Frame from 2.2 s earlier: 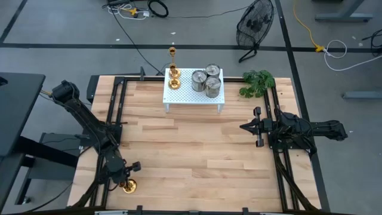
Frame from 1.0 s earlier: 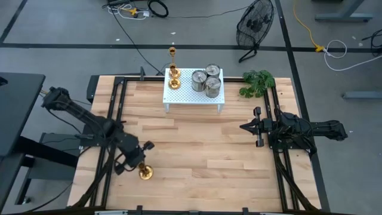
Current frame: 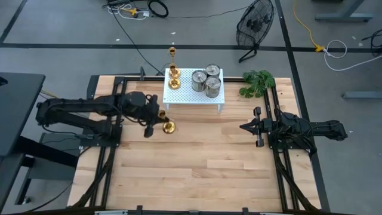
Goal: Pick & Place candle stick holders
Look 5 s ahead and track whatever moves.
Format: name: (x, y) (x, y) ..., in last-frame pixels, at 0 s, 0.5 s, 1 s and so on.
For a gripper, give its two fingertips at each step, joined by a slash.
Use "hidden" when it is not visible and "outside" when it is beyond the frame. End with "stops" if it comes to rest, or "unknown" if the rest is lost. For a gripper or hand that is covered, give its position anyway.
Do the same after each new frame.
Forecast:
gold candlestick holder: (167, 122) (164, 105) (164, 101) (165, 96) (167, 90) (170, 88) (171, 88) stops
robot's left gripper: (169, 121)/(169, 122) (167, 103)/(167, 104) (166, 96)/(167, 97) (166, 93)/(166, 94) (170, 86)/(170, 87) (170, 83)/(170, 84) (173, 83)/(174, 84) (173, 83)/(174, 84) (174, 84)/(174, 84) stops

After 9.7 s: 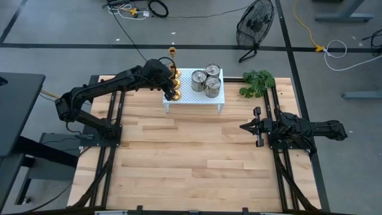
robot's left gripper: (174, 82)/(176, 85) (172, 82)/(176, 88) (167, 84)/(171, 90) (168, 97)/(170, 102) (178, 107)/(178, 109) (180, 106)/(181, 108) (179, 100)/(179, 100) (178, 91)/(178, 91) stops

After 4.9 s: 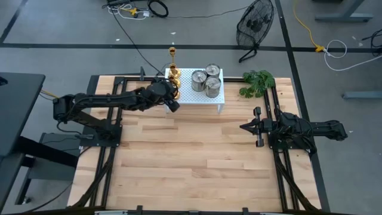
robot's left gripper: (177, 89)/(177, 89) (181, 96)/(182, 96) (182, 117)/(182, 117) (172, 122)/(172, 122) (163, 127)/(163, 127) (157, 129)/(157, 129) (156, 129)/(156, 129) (152, 129)/(152, 129) (150, 128)/(150, 128) stops

